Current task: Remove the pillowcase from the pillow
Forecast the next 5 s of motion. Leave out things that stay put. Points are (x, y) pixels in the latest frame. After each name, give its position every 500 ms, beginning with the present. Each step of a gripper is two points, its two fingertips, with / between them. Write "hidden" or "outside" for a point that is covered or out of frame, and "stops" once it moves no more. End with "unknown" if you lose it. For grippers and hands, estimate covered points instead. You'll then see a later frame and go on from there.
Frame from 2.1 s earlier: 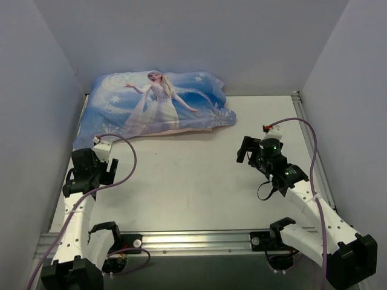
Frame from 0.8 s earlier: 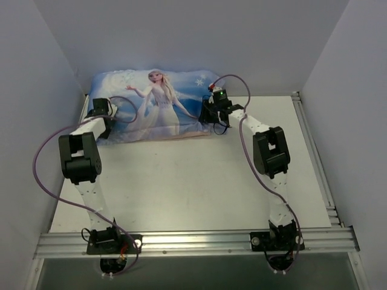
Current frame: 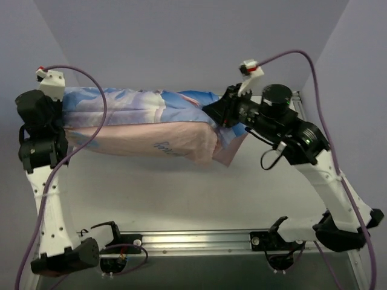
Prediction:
white pillow: (138, 122) (154, 112) (167, 114) (161, 123) (134, 130) (124, 140) (168, 144) (159, 142) (157, 141) (154, 138) (144, 130)
blue and pink pillowcase: (148, 123) (161, 113) (171, 116) (165, 126) (139, 136) (130, 150) (176, 154) (167, 151) (165, 149) (159, 145) (149, 136)
robot's left gripper: (43, 110)/(43, 110) (93, 94)/(93, 94) (103, 89)/(104, 89) (108, 91)/(109, 91) (83, 86)/(83, 86) (92, 61)/(121, 77) (158, 125)/(170, 144) (199, 135)/(206, 153) (205, 142)/(205, 142) (193, 128)/(193, 128) (167, 113)/(167, 113)
robot's right gripper: (204, 106)/(205, 106) (223, 110)/(223, 111) (204, 100)/(225, 93) (149, 140)/(165, 119) (123, 136)/(123, 136) (163, 119)/(163, 119) (205, 108)/(220, 112) (227, 134)/(243, 140) (210, 147)/(222, 154) (202, 146)/(209, 150) (206, 126)/(207, 126)

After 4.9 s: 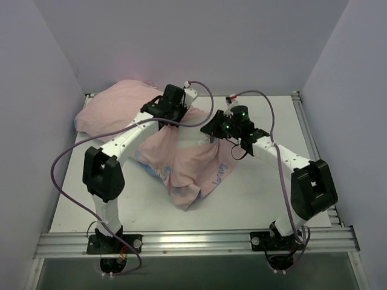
white pillow: (147, 133) (137, 124) (141, 127) (146, 130) (147, 130) (143, 129) (134, 129) (130, 129) (129, 129) (129, 127) (128, 123)
blue and pink pillowcase: (152, 138) (140, 132) (143, 134) (147, 137) (148, 138) (144, 136) (135, 135) (130, 137) stops
robot's left gripper: (175, 120)/(175, 120) (146, 110)/(146, 110) (142, 106)/(158, 116) (207, 118)/(216, 138) (200, 135)/(201, 137) (195, 124)/(195, 124) (188, 124)/(188, 125) (178, 105)/(192, 120) (184, 120)/(186, 123) (173, 105)/(174, 105) (157, 94)/(157, 95)
robot's right gripper: (202, 129)/(202, 129) (220, 138)/(220, 138) (207, 124)/(217, 127) (224, 130)/(234, 135) (232, 140)/(242, 146) (207, 135)/(218, 140) (186, 132)/(186, 132) (178, 131)/(178, 131) (179, 134)/(179, 134) (188, 128)/(188, 128) (181, 130)/(181, 130)

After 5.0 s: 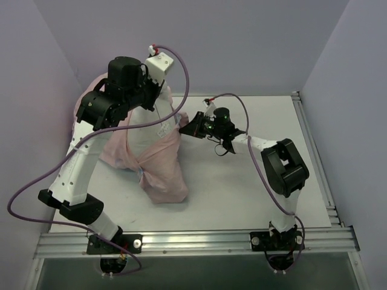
white pillow: (128, 123) (129, 124) (129, 123) (126, 118) (124, 114) (122, 109) (130, 115) (134, 118) (134, 119) (133, 119) (135, 115)
blue and pink pillowcase: (129, 136) (130, 132) (129, 130) (125, 125) (122, 122) (119, 115) (123, 119) (125, 121) (125, 121) (125, 121) (128, 121)
robot's left gripper: (157, 94)/(158, 95) (169, 91)/(169, 91) (171, 89)/(171, 90) (162, 85)/(162, 85) (150, 79)/(150, 79) (141, 83)/(142, 84) (149, 97)/(167, 108) (174, 122)/(184, 133) (180, 129)/(192, 145) (180, 136)/(180, 137) (170, 109)/(170, 109)
robot's right gripper: (180, 130)/(180, 130) (194, 108)/(206, 109) (164, 132)/(176, 134) (169, 136)/(171, 137) (177, 148)/(177, 148) (175, 134)/(175, 134) (172, 158)/(172, 158) (171, 162)/(171, 162) (174, 165)/(174, 165) (176, 163)/(176, 164) (170, 145)/(178, 148)

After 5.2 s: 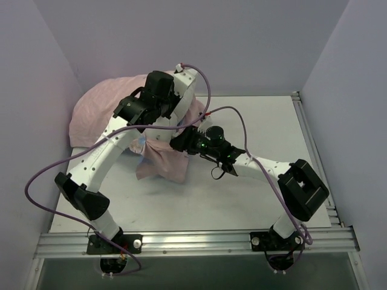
white pillow: (135, 112) (137, 114) (139, 115) (141, 118) (140, 117) (136, 115) (135, 113) (136, 113) (143, 112) (171, 124) (168, 133)
blue and pink pillowcase: (129, 121) (131, 123) (133, 126) (135, 126) (132, 125) (129, 122) (127, 120) (127, 119) (129, 120) (144, 133) (141, 133)
robot's left gripper: (169, 105)/(169, 105) (149, 77)/(149, 77) (159, 102)/(159, 102) (185, 106)/(185, 106) (183, 102)/(183, 102) (177, 101)/(177, 101) (147, 90)/(165, 103) (137, 134)/(153, 147) (131, 129)/(131, 129) (123, 129)/(123, 129) (121, 134)/(134, 146)
robot's right gripper: (168, 143)/(174, 145) (166, 149)/(166, 149) (177, 127)/(187, 131) (185, 117)/(202, 114) (171, 130)/(189, 128) (162, 125)/(167, 125) (170, 126)/(171, 127) (168, 127)/(168, 127) (185, 123)/(186, 123) (240, 129)/(240, 130) (228, 155)/(228, 155)

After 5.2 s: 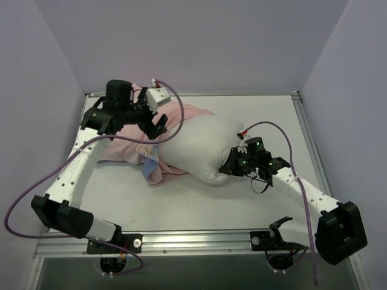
white pillow: (167, 137) (173, 144) (175, 147) (177, 148) (180, 150) (183, 154) (189, 156) (192, 155) (195, 151) (202, 138) (189, 138)
blue and pink pillowcase: (140, 133) (143, 134) (142, 134) (143, 138) (144, 142) (148, 147) (155, 150) (160, 148) (158, 145) (167, 133) (162, 137)
robot's left gripper: (155, 114)/(167, 131) (182, 124)/(183, 125) (182, 120)/(182, 120) (166, 113)/(166, 113) (147, 110)/(147, 110) (129, 111)/(145, 114) (90, 144)/(106, 152) (113, 167)/(120, 172) (107, 161)/(107, 161) (89, 129)/(89, 129) (109, 113)/(109, 113)
robot's right gripper: (220, 171)/(221, 171) (218, 184)/(227, 185) (215, 122)/(234, 123) (198, 138)/(199, 138) (225, 138)/(226, 138) (230, 140)/(231, 140) (238, 136)/(239, 136) (238, 136)/(239, 136) (243, 134)/(244, 135) (264, 115)/(265, 115) (218, 129)/(235, 126)

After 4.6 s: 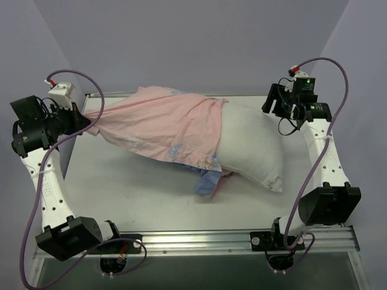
white pillow: (204, 134) (184, 140) (186, 124) (193, 113) (127, 137) (121, 142) (135, 144) (137, 150) (213, 127) (225, 129) (249, 130)
blue and pink pillowcase: (170, 129) (159, 140) (161, 116) (159, 107) (82, 135) (73, 133) (88, 129) (85, 138) (156, 113) (151, 109) (114, 105)
robot's left gripper: (90, 122)/(90, 122) (109, 114)/(109, 114) (84, 80)/(84, 80) (56, 78)/(56, 78) outside (49, 64)/(49, 64) (56, 70)/(56, 70) (58, 73)/(58, 73) (59, 77)/(59, 77) (36, 70)/(36, 70) outside
robot's right gripper: (263, 107)/(277, 111) (217, 143)/(232, 141) (223, 142)/(223, 142) (250, 122)/(251, 122) (309, 148)/(309, 148) (241, 120)/(257, 121) (151, 137)/(168, 132) (160, 136)/(160, 136) (247, 120)/(248, 121) (259, 120)/(260, 120) (281, 121)/(281, 122)

